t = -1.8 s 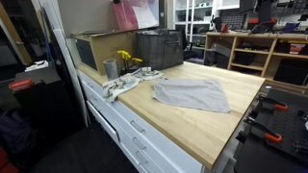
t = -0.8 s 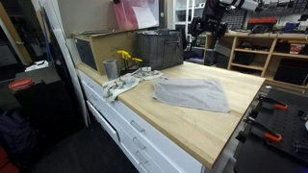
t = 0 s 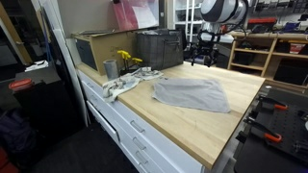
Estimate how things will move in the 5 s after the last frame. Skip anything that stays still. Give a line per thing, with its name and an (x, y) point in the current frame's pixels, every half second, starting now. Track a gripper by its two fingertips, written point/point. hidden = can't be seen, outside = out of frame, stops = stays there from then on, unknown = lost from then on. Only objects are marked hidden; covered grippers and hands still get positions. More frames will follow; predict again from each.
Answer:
gripper: (208, 67)/(193, 66) (212, 74)/(198, 72) (218, 80)/(204, 78) (224, 82)/(210, 80) (227, 81)/(213, 80) (223, 82)/(210, 79) (218, 83)/(210, 81) (215, 81)/(214, 81) (221, 76)/(220, 76) (207, 69)/(206, 69) (185, 60)/(185, 60)

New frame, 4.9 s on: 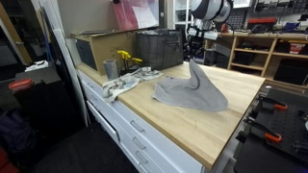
grey towel: (191, 91) (183, 90) (177, 89) (174, 88) (173, 89) stops
gripper: (190, 62)/(189, 62) (177, 58)/(176, 58) (173, 60)/(172, 60) (172, 60)/(171, 60) (172, 59)/(167, 57) (178, 63)/(167, 59) (187, 79)/(173, 76) (197, 89)/(182, 87) (196, 95)/(181, 92) (193, 98)/(182, 95) (194, 102)/(184, 100)

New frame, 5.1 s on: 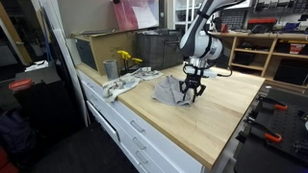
gripper: (194, 102)/(184, 100) (192, 99)/(183, 98) (191, 97)/(181, 95) (189, 97)/(185, 96) (196, 97)/(184, 96) (193, 98)/(186, 98) (189, 98)/(189, 98) (184, 96)/(184, 95) (171, 86)/(171, 86) (159, 77)/(159, 77) (153, 75)/(153, 75)

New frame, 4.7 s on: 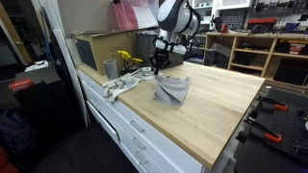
grey towel: (172, 89) (171, 89) (171, 90) (171, 90) (171, 90) (171, 90) (171, 90) (170, 90) (174, 89) (185, 88) (195, 87)
gripper: (156, 75)/(156, 75) (151, 75)/(151, 75) (155, 75)/(146, 73) (172, 73)/(158, 71) (186, 70)/(173, 68) (191, 73)/(178, 71) (192, 81)/(180, 79) (190, 83)/(182, 81) (186, 82)/(184, 81) (199, 81)/(199, 81) (224, 79)/(221, 79)

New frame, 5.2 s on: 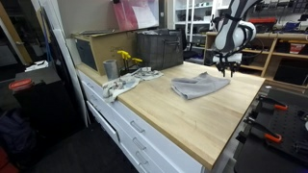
grey towel: (199, 86) (199, 86) (199, 86) (199, 86) (199, 86) (199, 86) (199, 86) (198, 86) (196, 87) (192, 88) (190, 87)
gripper: (232, 76)/(225, 76) (230, 64)/(215, 64) (204, 65)/(189, 65) (196, 74)/(181, 75) (191, 82)/(178, 86) (189, 87)/(178, 92) (185, 92)/(176, 96) (183, 93)/(180, 95) (180, 92)/(179, 93) (170, 87)/(169, 87) (173, 78)/(172, 78)

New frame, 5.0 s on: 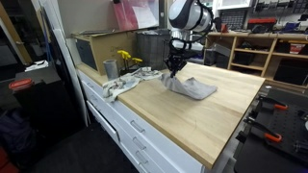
grey towel: (190, 87) (191, 85) (195, 85) (197, 86) stops
gripper: (173, 78)/(172, 78) (188, 71)/(188, 71) (200, 70)/(199, 70) (211, 73)/(206, 73) (213, 68)/(201, 69) (211, 69)/(196, 70) (212, 73)/(198, 73) (219, 83)/(203, 83) (221, 87)/(206, 88) (222, 87)/(207, 87) (218, 89)/(210, 88)

